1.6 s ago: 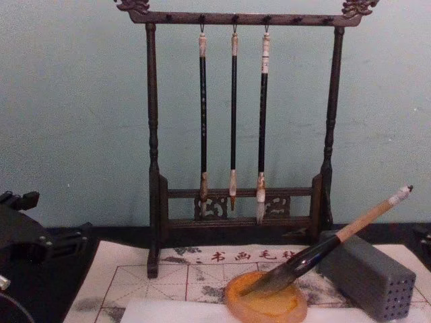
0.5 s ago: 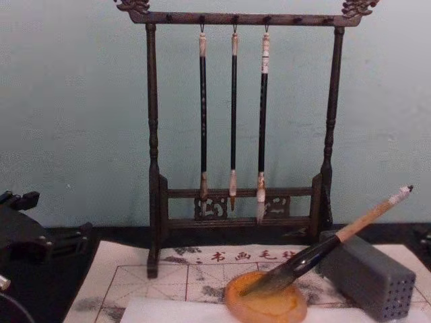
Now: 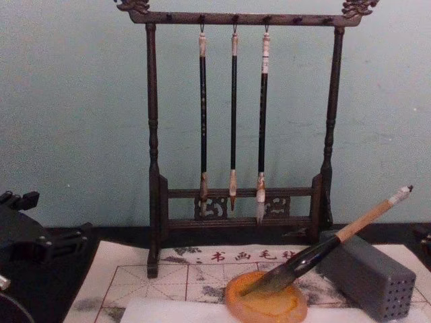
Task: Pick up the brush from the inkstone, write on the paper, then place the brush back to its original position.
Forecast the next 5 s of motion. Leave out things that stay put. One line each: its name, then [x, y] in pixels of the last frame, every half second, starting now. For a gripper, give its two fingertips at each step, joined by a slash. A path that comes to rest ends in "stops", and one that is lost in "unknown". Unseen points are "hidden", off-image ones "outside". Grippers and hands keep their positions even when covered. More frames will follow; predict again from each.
robot's right gripper: [418, 229]/outside [418, 229]/outside [414, 229]/outside [408, 217]/outside [400, 200]/outside [402, 198]/outside [402, 204]/outside [400, 204]/[430, 246] [401, 204]/[430, 246] [401, 204]/[430, 246] [393, 197]/[420, 241]

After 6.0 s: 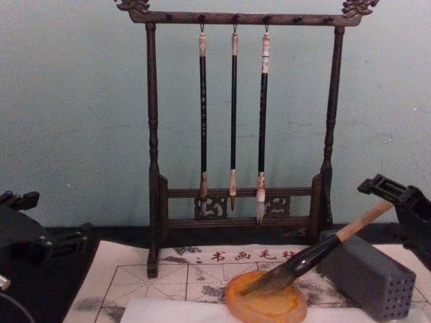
large calligraphy brush with wooden handle: [325, 245] [325, 245] [325, 245] [325, 245] [325, 245] [325, 242] [325, 242] [326, 228] [325, 219] [328, 220] [333, 219]
robot's right gripper: [367, 186]/[392, 227] [359, 182]/[383, 222] [354, 182]/[378, 222] [354, 183]/[379, 223] [356, 187]/[375, 218] [363, 197]/[370, 209] [365, 199]/[370, 207] [365, 187]/[370, 195] [361, 172]/[366, 179] [360, 173]/[365, 180] [366, 172]/[372, 179]

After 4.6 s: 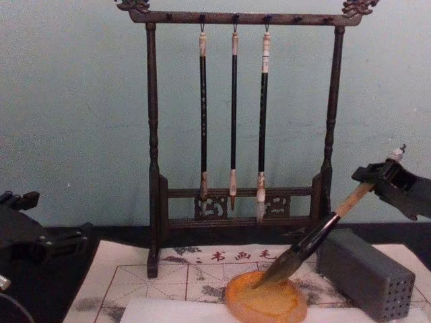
large calligraphy brush with wooden handle: [329, 221] [334, 218] [340, 213] [344, 206] [353, 198] [366, 191] [378, 183] [417, 200] [428, 259] [428, 311] [430, 316]
robot's right gripper: [362, 173]/[367, 180] [367, 172]/[373, 179] [372, 167]/[378, 174] [375, 160]/[381, 166] [375, 146]/[381, 153] [386, 126]/[391, 133] [416, 113]/[421, 120] outside outside outside outside

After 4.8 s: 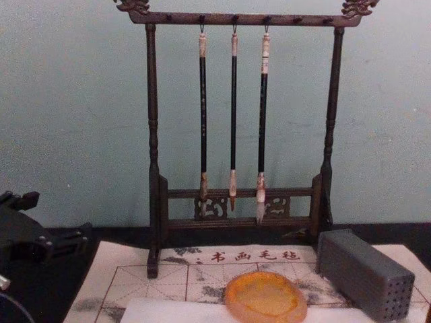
large calligraphy brush with wooden handle: [430, 316] hidden hidden hidden hidden hidden hidden hidden hidden [411, 182] [375, 165]
robot's right gripper: outside outside outside outside outside outside outside outside outside outside [420, 89]/[424, 97]

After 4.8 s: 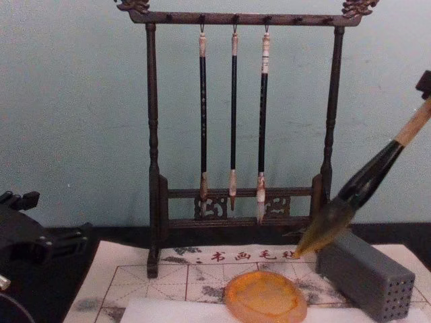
large calligraphy brush with wooden handle: [384, 158] [363, 175] [346, 194] [338, 213] [336, 225] [333, 231] [330, 238] [329, 241] stops
robot's right gripper: [427, 80]/outside [408, 112]/[412, 121] [387, 146]/[391, 154] [384, 171]/[388, 181] [382, 186]/[386, 196] [375, 195]/[379, 204] [371, 201]/[375, 210] [371, 205]/[375, 214] [371, 204]/[376, 213] [367, 198]/[377, 219] [361, 187]/[383, 229]

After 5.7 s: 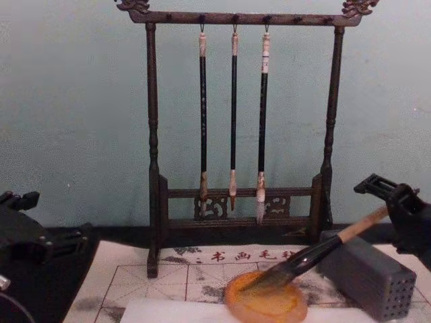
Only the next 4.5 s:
robot's right gripper: [363, 187]/[387, 232] [382, 196]/[407, 244] [390, 193]/[422, 237] [365, 221]/[415, 236] [360, 245]/[416, 237] stops

